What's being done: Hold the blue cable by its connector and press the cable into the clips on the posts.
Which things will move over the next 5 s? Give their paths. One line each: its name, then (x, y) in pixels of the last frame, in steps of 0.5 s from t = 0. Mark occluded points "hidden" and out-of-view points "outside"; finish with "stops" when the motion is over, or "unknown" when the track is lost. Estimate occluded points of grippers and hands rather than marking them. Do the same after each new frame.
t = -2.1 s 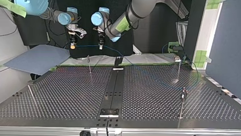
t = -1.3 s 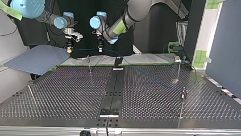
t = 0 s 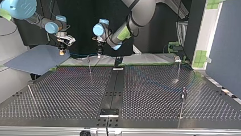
robot's left gripper: (99, 57) (101, 57) (100, 60) (101, 60) (102, 62) (103, 64) (104, 65) (106, 70) (106, 71) (107, 71) (104, 69)
robot's right gripper: (63, 52) (63, 53) (63, 53) (64, 53) (64, 53) (63, 57) (62, 60) (60, 62) (59, 64) (58, 66) (58, 66)

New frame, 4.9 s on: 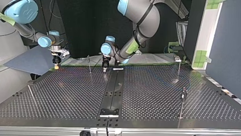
blue cable: (139, 69) (141, 66) (142, 63) stops
robot's left gripper: (105, 70) (101, 63) (96, 55) (92, 53) (91, 52) (91, 52) (92, 53) (93, 54) (95, 56) (98, 53) (102, 48)
robot's right gripper: (58, 66) (59, 66) (59, 66) (60, 65) (60, 65) (60, 65) (60, 65) (61, 65) (62, 65) stops

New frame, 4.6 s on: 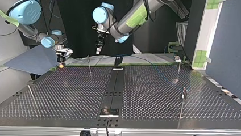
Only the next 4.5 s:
robot's left gripper: (99, 52) (103, 48) (107, 43) (110, 37) (116, 30) (119, 24) stops
robot's right gripper: (63, 65) (63, 65) (63, 65) (62, 65) (62, 67) (60, 67) (59, 70) stops

